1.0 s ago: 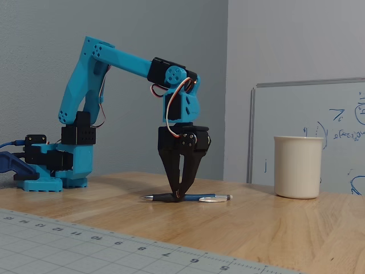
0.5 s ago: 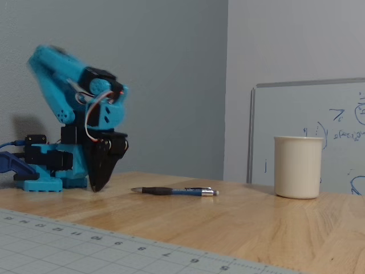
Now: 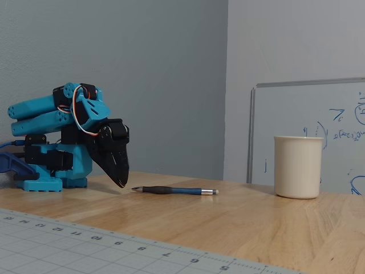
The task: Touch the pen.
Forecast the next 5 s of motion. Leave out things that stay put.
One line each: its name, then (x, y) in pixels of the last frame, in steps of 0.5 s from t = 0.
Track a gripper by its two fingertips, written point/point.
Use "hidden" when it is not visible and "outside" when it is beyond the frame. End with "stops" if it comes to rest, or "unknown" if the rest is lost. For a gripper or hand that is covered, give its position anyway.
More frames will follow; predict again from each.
black robot gripper: (121, 187)/(124, 186) (121, 187)/(124, 186) (121, 187)/(124, 186) (121, 187)/(124, 186) (121, 187)/(124, 186) (131, 156)/(134, 154) (163, 129)/(165, 126) (178, 119)/(181, 117) (179, 145)/(183, 143) (185, 168)/(189, 167) (192, 179)/(197, 177)

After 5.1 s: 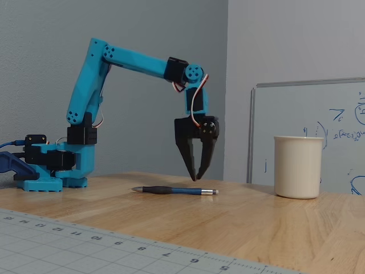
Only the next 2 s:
black robot gripper: (194, 181)/(198, 179) (194, 184)/(198, 183) (192, 189)/(196, 187) stops

